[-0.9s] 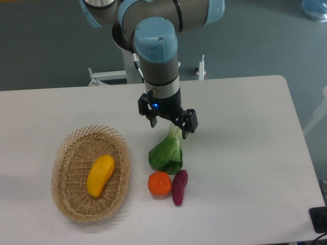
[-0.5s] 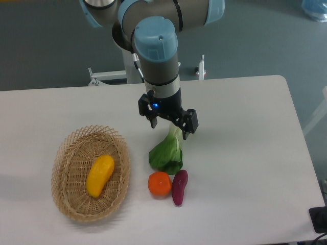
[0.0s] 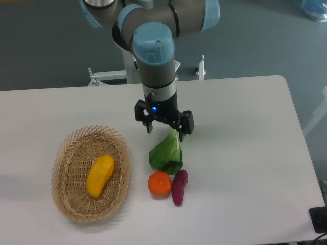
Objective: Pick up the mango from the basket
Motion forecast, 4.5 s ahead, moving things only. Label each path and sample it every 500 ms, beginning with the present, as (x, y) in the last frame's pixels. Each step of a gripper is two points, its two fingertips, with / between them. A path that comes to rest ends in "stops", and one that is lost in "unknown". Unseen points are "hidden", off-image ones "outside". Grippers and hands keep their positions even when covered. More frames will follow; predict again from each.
yellow mango: (100, 176) (100, 176) (100, 176) (100, 176) (100, 176) (98, 177) (103, 177) (161, 159) (226, 127) (234, 120)
gripper: (181, 138)/(152, 130) (145, 152)/(116, 146) (119, 171)/(91, 164) (109, 175)/(83, 167) (111, 176)/(85, 167) (107, 174)/(92, 170) (114, 171)/(99, 167) (171, 155)/(154, 152) (234, 128)/(216, 124) (243, 119)/(226, 115)

